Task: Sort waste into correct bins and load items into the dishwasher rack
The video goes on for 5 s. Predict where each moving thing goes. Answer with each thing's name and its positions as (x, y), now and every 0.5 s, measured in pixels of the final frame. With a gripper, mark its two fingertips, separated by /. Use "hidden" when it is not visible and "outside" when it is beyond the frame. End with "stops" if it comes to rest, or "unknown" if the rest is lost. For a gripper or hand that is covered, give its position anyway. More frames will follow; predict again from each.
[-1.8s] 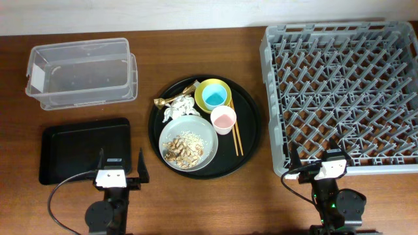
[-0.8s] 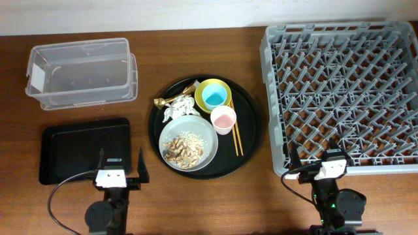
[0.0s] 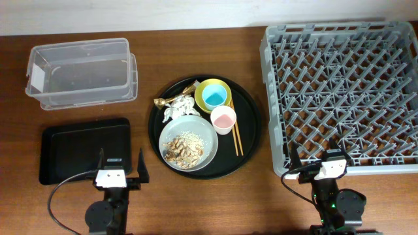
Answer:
left gripper: (101, 149)/(141, 149) (101, 149)/(141, 149) (101, 149)/(141, 149) (116, 143)/(155, 153) (135, 133)/(163, 153) (151, 123)/(161, 148) (164, 113)/(161, 142) (171, 104)/(166, 130) (189, 99)/(182, 125) (193, 89)/(188, 114) (188, 88)/(183, 107)

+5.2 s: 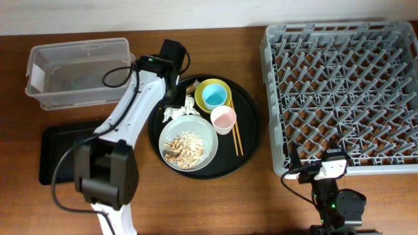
large crumpled white napkin: (181, 108) (181, 109) (180, 110) (177, 110) (153, 101) (126, 89) (98, 78) stops
left gripper: (185, 91)/(180, 108) (185, 94)/(177, 110) (187, 97)/(175, 114) (184, 103)/(175, 112) (154, 83)/(151, 93) (117, 58)/(121, 70) (81, 33)/(91, 47) (132, 52)/(142, 71) (184, 82)/(172, 103) (186, 102)/(171, 115) (174, 101)/(168, 108)

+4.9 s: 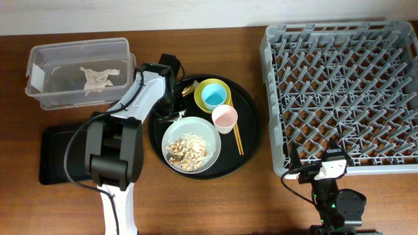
small crumpled white napkin: (176, 113) hidden hidden hidden (91, 72) stops
gold wrapper: (176, 95) (176, 95) (176, 95) (176, 95) (176, 95) (176, 95) (176, 95) (176, 95) (176, 94) (173, 85) (144, 65)
left gripper: (182, 110)/(174, 117) (143, 66)/(144, 73) (100, 48)/(104, 54) (120, 54)/(125, 70) (187, 83)/(175, 99) (177, 89)/(174, 108) (174, 91)/(180, 108) (173, 91)/(179, 106) (174, 93)/(178, 99) (173, 83)/(177, 88) (147, 61)/(150, 66)

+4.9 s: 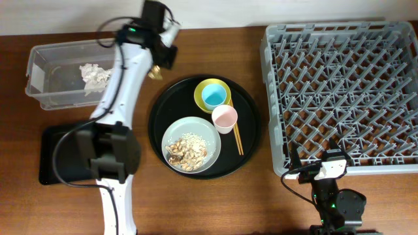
gold wrapper: (162, 63) (73, 74) (69, 86) hidden (69, 86) stops
left gripper: (166, 60)/(170, 65) (71, 63)/(73, 68) (91, 43)/(76, 81) (114, 54)/(88, 92) (154, 69)/(119, 101) (176, 91)/(142, 117) (201, 126)/(172, 139) (249, 142)/(234, 171) (238, 124)/(240, 175) (233, 123)/(237, 174) (229, 124)/(234, 174)

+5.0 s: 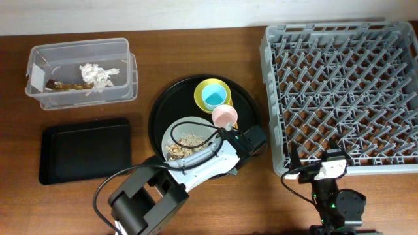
light grey plate: (191, 145) (191, 144) (187, 145) (183, 147) (161, 143) (127, 137) (93, 131) (91, 129) (75, 126) (76, 116) (84, 123)
rice and food scraps: (187, 152) (186, 151) (183, 153) (179, 154) (159, 151) (128, 146) (97, 141) (93, 146) (80, 157) stops
round black tray: (204, 127) (204, 127) (202, 129) (200, 132) stops
yellow bowl: (213, 96) (214, 96) (210, 98) (205, 100) stops
blue cup: (214, 96) (216, 96) (211, 98) (207, 101) stops
left gripper: (229, 124)/(234, 174) (229, 125)/(234, 174) (227, 125)/(232, 174) (226, 124)/(231, 174) (201, 118)/(202, 160) (161, 110)/(156, 139) (121, 102)/(110, 119) (99, 104)/(90, 115) (74, 106)/(67, 116) (74, 100)/(67, 111) (77, 107)/(71, 117)

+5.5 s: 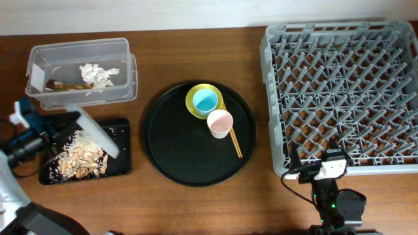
light grey plate: (92, 131) (134, 135) (175, 140) (178, 144) (180, 148) stops
left gripper: (79, 114)/(74, 122) (147, 122)/(139, 133) (214, 130)/(204, 145) (202, 110)/(194, 128) (189, 90)/(183, 110) (155, 82)/(155, 101) (121, 74)/(126, 91) (87, 65)/(98, 82) stops
right gripper: (293, 145)/(332, 138) (293, 145)/(332, 138) (293, 145)/(332, 138) (293, 145)/(332, 138) (293, 145)/(332, 138) (289, 133)/(325, 125) (285, 121)/(318, 112) (281, 108)/(312, 99) (233, 122)/(257, 112) (195, 134)/(213, 124) (197, 134)/(213, 127)

